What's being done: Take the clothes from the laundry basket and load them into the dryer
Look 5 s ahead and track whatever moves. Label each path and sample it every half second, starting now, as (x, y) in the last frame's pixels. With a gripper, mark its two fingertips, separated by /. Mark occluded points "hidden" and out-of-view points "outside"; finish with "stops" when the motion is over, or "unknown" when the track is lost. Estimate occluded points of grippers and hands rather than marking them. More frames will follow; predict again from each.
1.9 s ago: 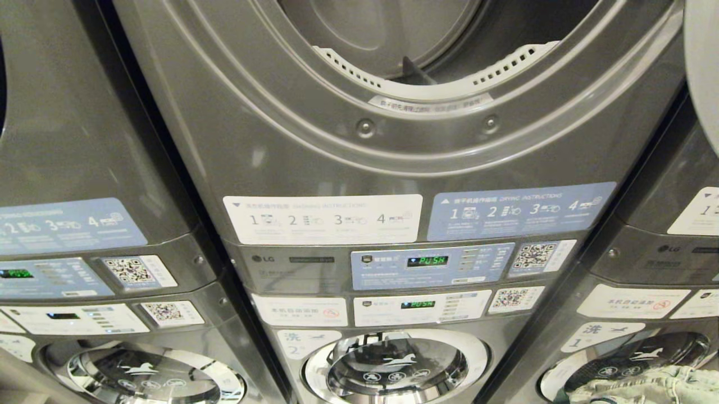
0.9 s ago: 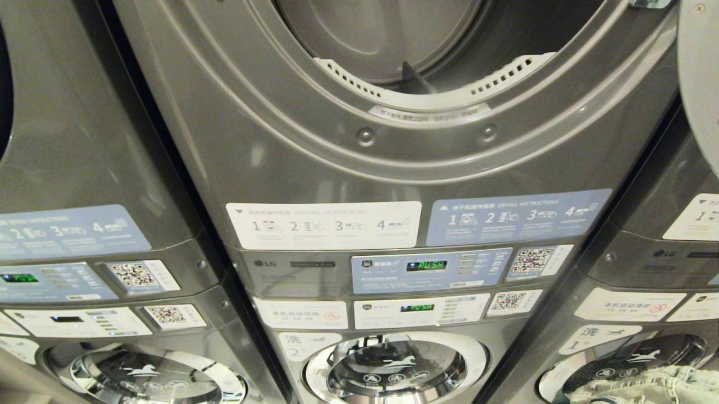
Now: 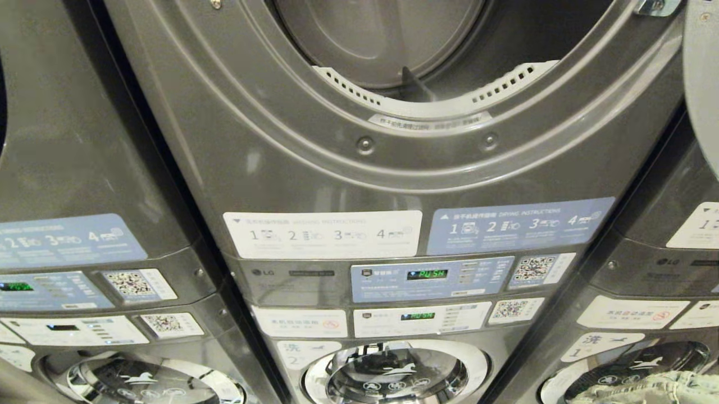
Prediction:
faded denim shorts: (657, 394) (657, 392) (649, 386) (636, 353) (626, 261) (560, 148) (460, 60) (492, 46) (454, 65) (416, 83) (420, 77)

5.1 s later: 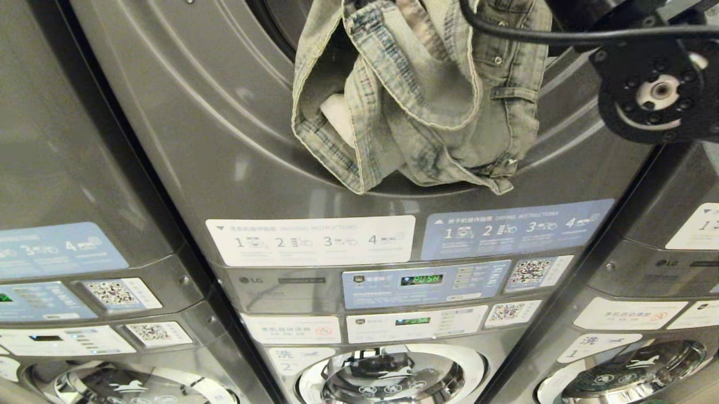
faded denim shorts: (421, 76) (453, 63) (468, 81) (497, 99) (527, 110) (568, 116) (584, 86) (614, 63) (618, 72) (612, 84) (612, 84)

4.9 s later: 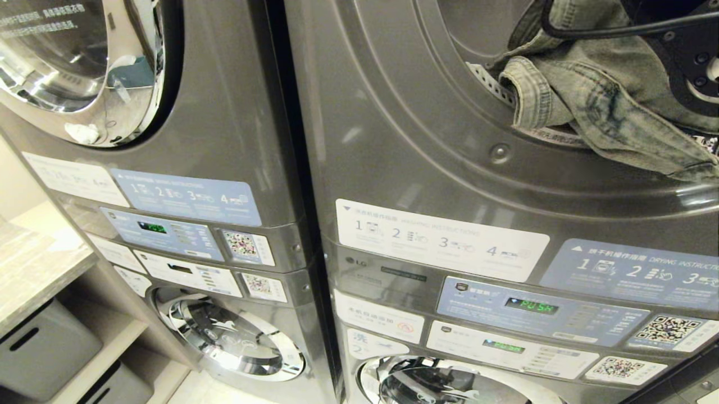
faded denim shorts: (612, 84) (609, 85) (609, 86) (607, 86) (602, 83) (589, 74) (585, 71) (589, 68) (595, 65) (589, 87) (588, 86)
right gripper: outside outside (604, 6)/(657, 2) (653, 133)/(716, 141) (595, 139)/(684, 134) (575, 114)/(652, 80) (566, 115)/(614, 81) (577, 71)/(608, 51) (603, 23)/(628, 14) (584, 28)/(618, 17) outside

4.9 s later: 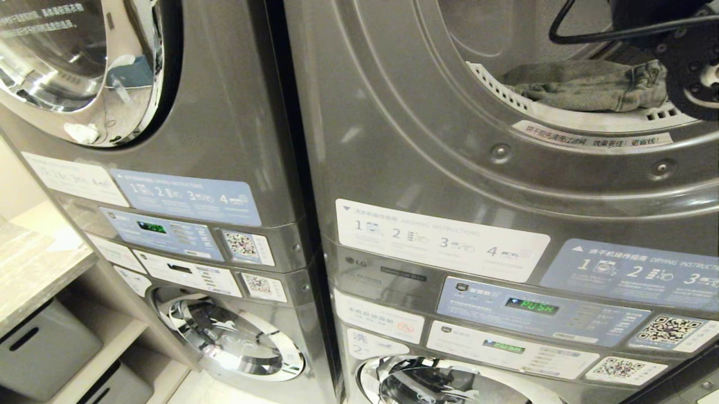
faded denim shorts: (588, 86) (588, 86) (588, 86) (589, 86) (589, 86) (589, 86) (589, 86) (589, 86) (581, 83) (558, 75) (532, 63)
right gripper: outside outside (690, 270)/(718, 278) (704, 327)/(718, 337) outside outside outside outside outside outside outside

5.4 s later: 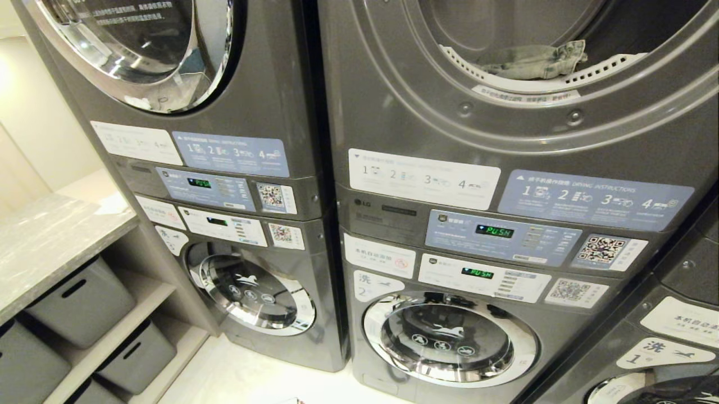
faded denim shorts: (528, 61) (412, 59) (384, 56) (383, 53) (383, 48) (383, 44) (383, 38) (384, 32) (386, 24) (388, 16) (384, 6)

